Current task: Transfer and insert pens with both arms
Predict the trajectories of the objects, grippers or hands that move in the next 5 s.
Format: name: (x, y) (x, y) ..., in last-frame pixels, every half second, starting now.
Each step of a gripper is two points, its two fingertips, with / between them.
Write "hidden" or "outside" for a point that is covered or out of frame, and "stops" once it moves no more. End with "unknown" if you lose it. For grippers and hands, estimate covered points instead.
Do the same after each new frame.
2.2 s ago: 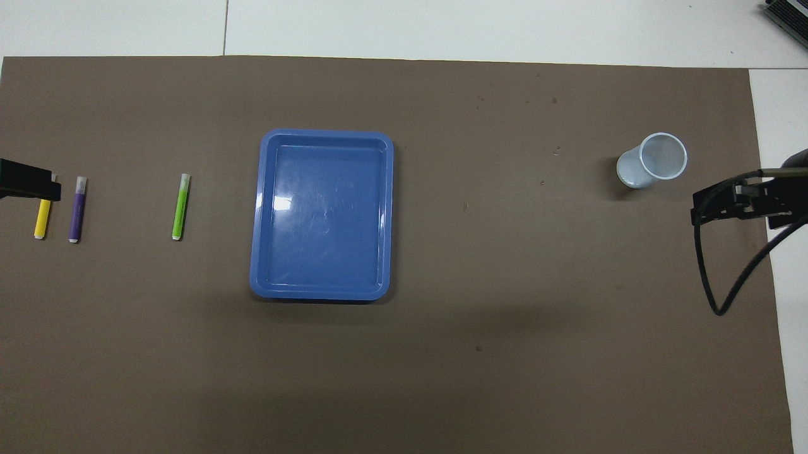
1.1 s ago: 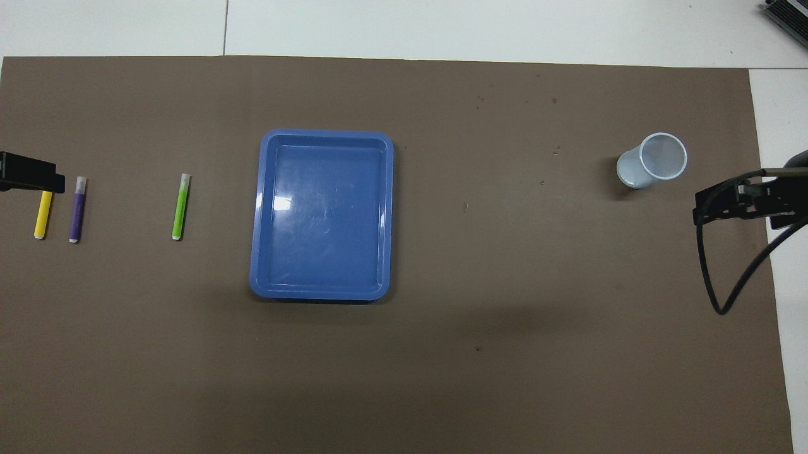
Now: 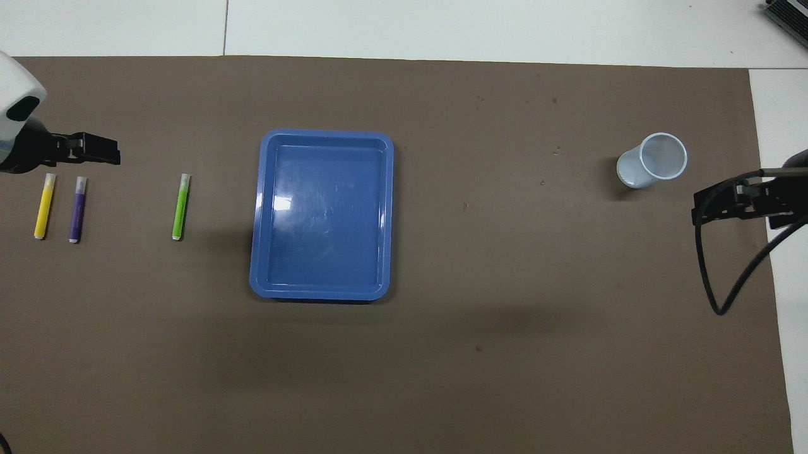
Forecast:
green pen: (181, 207) (181, 207) (181, 207) (181, 207) (181, 207) (181, 207) (181, 207) (185, 207) (188, 207) (177, 206) (160, 205)
robot's left gripper: (114, 159)/(54, 161) (140, 160)/(86, 164) (169, 156)/(122, 162) (190, 166)/(145, 172) (202, 177)/(159, 180) (204, 186)/(162, 189) (202, 185)/(166, 187) (199, 184)/(174, 185) (192, 184)/(184, 184) (183, 186)/(175, 187) (162, 180)/(153, 182)

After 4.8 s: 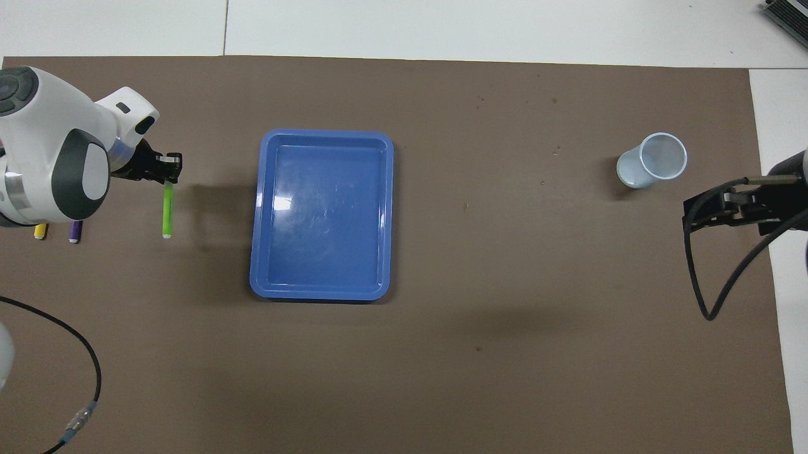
green pen: (168, 203) (149, 208) (147, 212) (144, 209) (141, 203) (208, 202) (272, 217) (323, 233) (359, 250) (368, 252) (373, 252)
robot's left gripper: (172, 180)/(163, 181) (149, 182)/(141, 185) (141, 185)/(132, 190) (126, 188)/(119, 196) (109, 189)/(104, 199) (171, 197)/(169, 208) (234, 214)/(235, 225) (289, 237)/(291, 248) (317, 252)/(319, 263) (325, 255)/(327, 267) (330, 256)/(332, 267)
robot's right gripper: (759, 228)/(687, 225) (756, 226)/(684, 216) (708, 234)/(641, 207) (657, 246)/(598, 206) (611, 252)/(568, 194) (585, 260)/(560, 192) (521, 260)/(512, 190) (464, 278)/(458, 209) (446, 281)/(439, 215) (426, 287)/(418, 224) (416, 294)/(407, 233)

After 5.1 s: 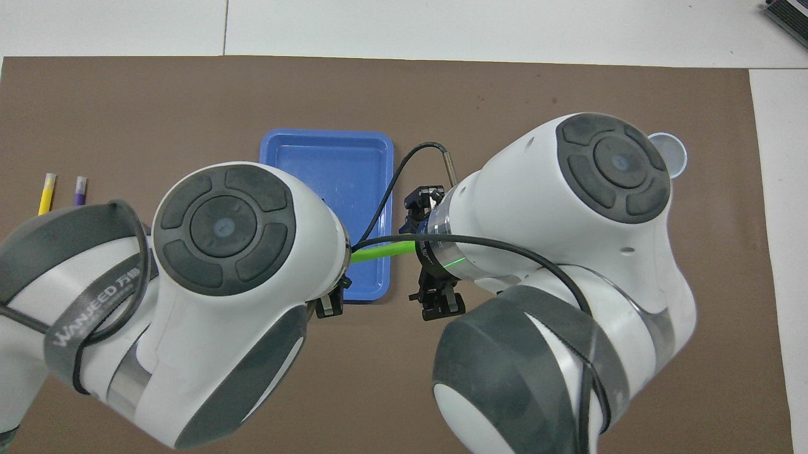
green pen: (374, 252) (375, 252) (378, 254) (380, 257) (380, 257) (380, 257) (386, 252) (457, 225) (557, 195) (640, 167) (704, 141)
robot's left gripper: (330, 256)/(332, 267) (329, 255)/(331, 267) (330, 257)/(332, 269) (330, 259)/(332, 271) (330, 259)/(332, 271) (326, 238)/(333, 292) (317, 229)/(320, 297) (241, 194)/(225, 261) (148, 174)/(108, 232) (92, 186)/(28, 218) (75, 201)/(7, 215)
robot's right gripper: (416, 294)/(407, 234) (411, 283)/(403, 232) (410, 281)/(403, 234) (405, 261)/(403, 249) (405, 261)/(403, 249) (404, 262)/(402, 249) (415, 255)/(413, 243) (484, 223)/(481, 213) (583, 186)/(577, 177) (664, 147)/(656, 141) (726, 113)/(716, 111)

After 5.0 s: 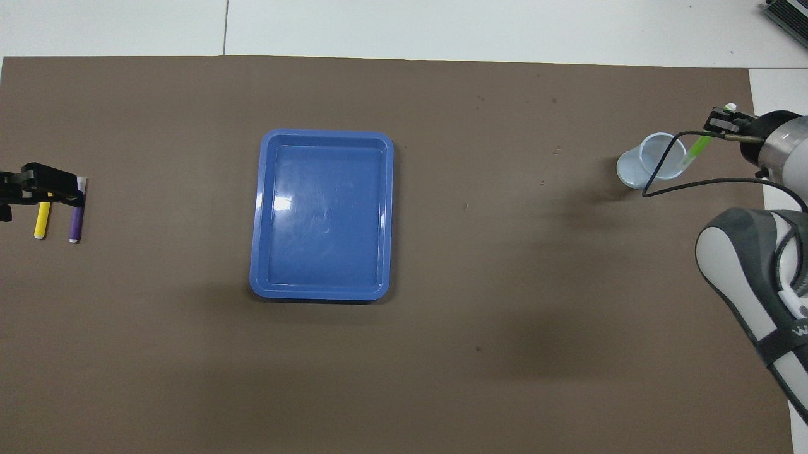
green pen: (704, 141) (691, 137) (680, 143) (670, 152) (660, 161) stops
robot's left gripper: (75, 201)/(7, 215) (82, 190)/(18, 204) (81, 193)/(20, 200) (77, 189)/(20, 191) (66, 184)/(15, 184) (77, 174)/(30, 171) (99, 175)/(55, 173) (110, 181)/(70, 182) (106, 185)/(64, 184) (100, 189)/(57, 186) (97, 190)/(68, 189)
robot's right gripper: (726, 114)/(715, 112) (712, 108)/(702, 107) (692, 126)/(682, 125) (681, 139)/(672, 138) (700, 141)/(656, 138) (690, 143)/(640, 137) (705, 165)/(647, 160) (737, 180)/(668, 174) (756, 202)/(681, 195) (757, 217)/(683, 210) (749, 219)/(677, 211)

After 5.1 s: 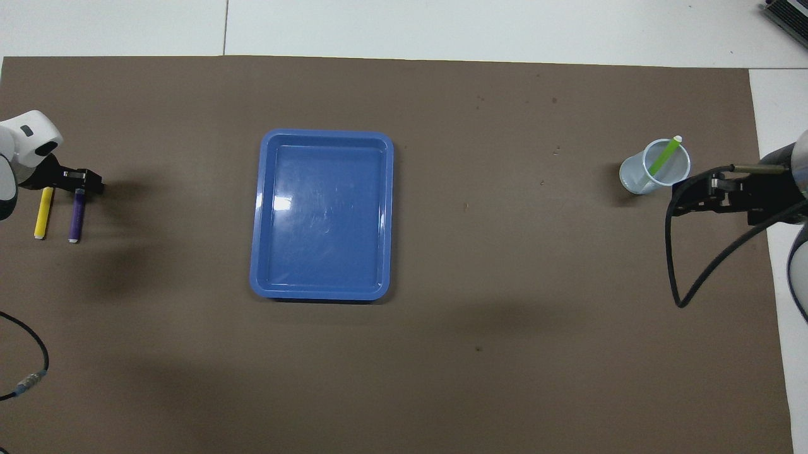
purple pen: (77, 209) (80, 210) (76, 210) (65, 208) (47, 207) (19, 215) (31, 213) (48, 210) (66, 206) (80, 197) (103, 192)
robot's left gripper: (97, 190)/(68, 188) (90, 189)/(79, 188) (86, 191)/(78, 190) (71, 186)/(63, 186) (50, 181)/(41, 182) (21, 184)/(11, 187) (29, 181)/(18, 185) (36, 180)/(26, 186) (48, 181)/(40, 190) (55, 179)/(49, 189) (72, 181)/(68, 192)
robot's right gripper: (748, 217)/(676, 209) (746, 214)/(674, 206) (746, 214)/(674, 206) (748, 215)/(675, 206) (751, 216)/(678, 208) (752, 216)/(678, 208) (752, 220)/(679, 212) (746, 224)/(674, 216) (745, 225)/(673, 215) (731, 231)/(660, 211) (653, 255)/(598, 208)

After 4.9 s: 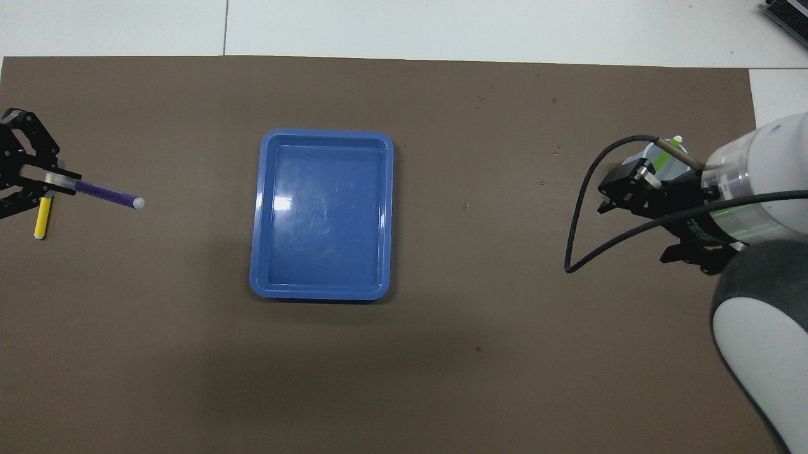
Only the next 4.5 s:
purple pen: (97, 192) (140, 196) (194, 201) (244, 208) (290, 220) (313, 229) (326, 233) (332, 236) stops
robot's left gripper: (70, 179)/(66, 191) (108, 193)/(106, 205) (166, 202)/(166, 214) (209, 210)/(211, 222) (250, 222)/(253, 234) (271, 233)/(273, 245) (284, 238)/(286, 250) stops
robot's right gripper: (664, 252)/(605, 208) (590, 264)/(560, 198) (522, 264)/(511, 195) (464, 267)/(462, 198) (423, 273)/(421, 205) (390, 252)/(387, 185) (375, 258)/(369, 191) (369, 264)/(360, 200) (367, 257)/(360, 207) (368, 252)/(362, 209)

